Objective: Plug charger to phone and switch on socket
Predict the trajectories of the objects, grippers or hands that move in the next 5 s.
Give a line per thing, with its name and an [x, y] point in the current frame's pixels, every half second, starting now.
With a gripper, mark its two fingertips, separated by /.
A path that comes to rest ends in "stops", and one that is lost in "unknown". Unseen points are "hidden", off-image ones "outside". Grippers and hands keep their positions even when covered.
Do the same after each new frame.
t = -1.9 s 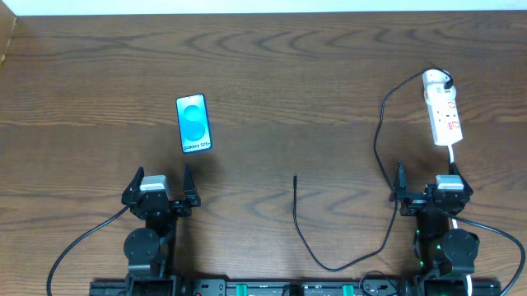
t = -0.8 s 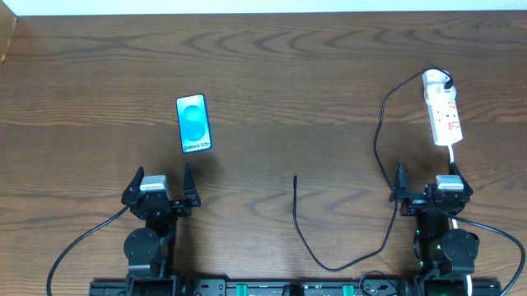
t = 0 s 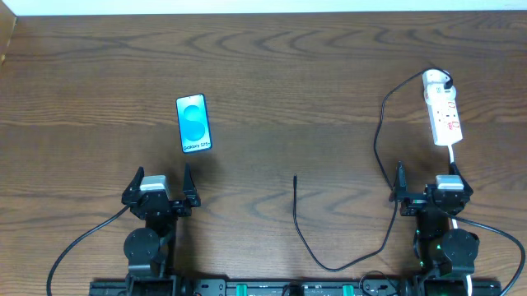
robot's left gripper: [145, 168]/[187, 166] [145, 168]/[187, 166] [145, 168]/[187, 166] [145, 168]/[187, 166] [145, 168]/[187, 166] [145, 168]/[187, 166] [145, 168]/[187, 166] [145, 169]/[187, 166] [128, 153]/[175, 150] [122, 113]/[171, 111] [138, 100]/[181, 98]

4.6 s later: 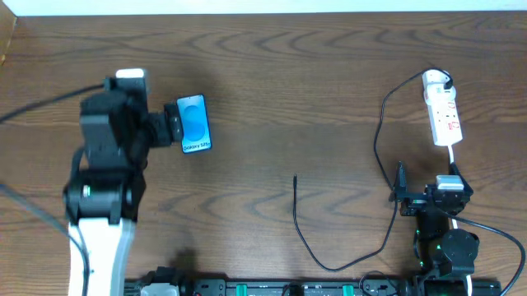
robot's left gripper: [125, 105]/[173, 103] [141, 104]/[183, 102] [152, 110]/[176, 108] [139, 101]/[180, 92] [167, 113]/[204, 108] [172, 123]/[207, 118] [174, 128]/[209, 122] stops

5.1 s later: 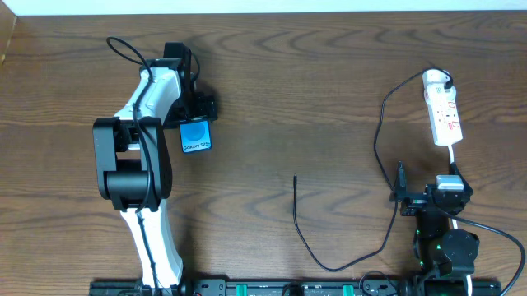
blue-screen smartphone: [194, 123] [194, 123] [194, 123] [192, 120] [191, 116] [195, 112] [221, 107] [250, 96] [257, 89] stops
robot's left gripper: [177, 126]/[211, 120] [180, 125]/[209, 120] [182, 124]/[206, 120] [182, 124]/[206, 120] [182, 124]/[206, 120] [176, 109]/[201, 105] [209, 106]/[230, 91] [251, 104]/[256, 73] [256, 101]/[258, 66] stops

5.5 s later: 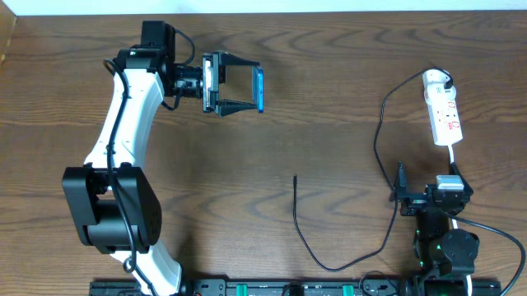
blue-screen smartphone: [258, 89] [248, 95] [246, 79] [244, 63] [242, 50] [241, 50] [250, 53] [271, 61] [295, 70] [307, 73] [315, 76]
robot's left gripper: [257, 100]/[258, 66] [243, 101]/[253, 76] [240, 76]/[249, 52] [238, 61]/[244, 35] [238, 59]/[243, 32] [238, 59]/[243, 32] [238, 60]/[243, 31] [264, 67]/[274, 40] [283, 75]/[295, 48] [297, 81]/[309, 54] [303, 84]/[316, 58]
robot's right gripper: [401, 164]/[449, 164] [401, 164]/[449, 164] [401, 164]/[449, 164] [412, 154]/[465, 155] [422, 126]/[480, 126] [359, 62]/[393, 44] [330, 60]/[346, 56] [309, 78]/[329, 73] [303, 85]/[323, 79] [301, 87]/[320, 80] [305, 85]/[318, 80]

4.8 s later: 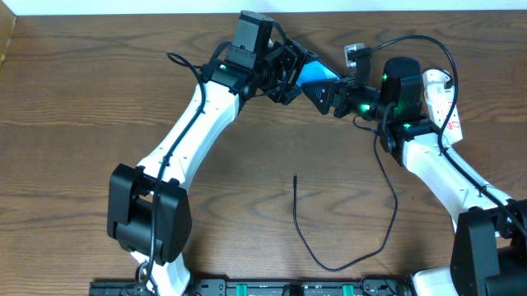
blue-screen smartphone: [315, 76] [315, 76] [315, 77] [316, 78] [328, 73] [345, 65] [324, 68] [308, 72] [306, 68] stops
robot's left gripper: [303, 84]/[316, 58] [303, 84]/[316, 58] [302, 84]/[315, 57] [301, 83]/[314, 57] [291, 82]/[306, 48] [275, 72]/[287, 37] [276, 72]/[287, 37] [280, 68]/[290, 35] [286, 67]/[297, 37] [292, 64]/[300, 44] [294, 61]/[298, 47]
robot's right gripper: [303, 86]/[319, 80] [307, 84]/[316, 81] [309, 83]/[313, 82] [313, 81]/[313, 81] [331, 75]/[331, 75] [346, 71]/[346, 71] [327, 73]/[327, 73] [314, 76]/[314, 76] [309, 70]/[309, 70] [304, 71]/[304, 71] [304, 67]/[304, 67]

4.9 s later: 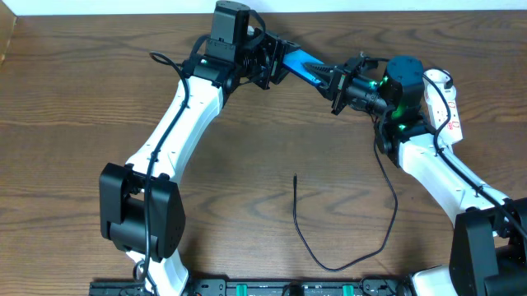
blue-screen smartphone: [303, 67] [303, 66] [293, 62] [251, 50] [230, 53] [209, 55] [198, 59] [199, 64] stops
robot's left gripper: [293, 62]/[298, 47] [295, 56]/[296, 52] [295, 56]/[295, 54] [234, 38]/[234, 37] [225, 41]/[225, 40] [203, 38]/[203, 37] [203, 38]/[203, 38] [205, 45]/[205, 44] stops
robot's right gripper: [304, 67]/[304, 67] [304, 67]/[304, 67] [305, 49]/[297, 84] [311, 54]/[310, 82] [311, 58]/[314, 75] [282, 79]/[302, 99] [282, 153]/[320, 157] [283, 177]/[313, 180] [278, 189]/[302, 190] [284, 184]/[304, 185] [285, 185]/[305, 186]

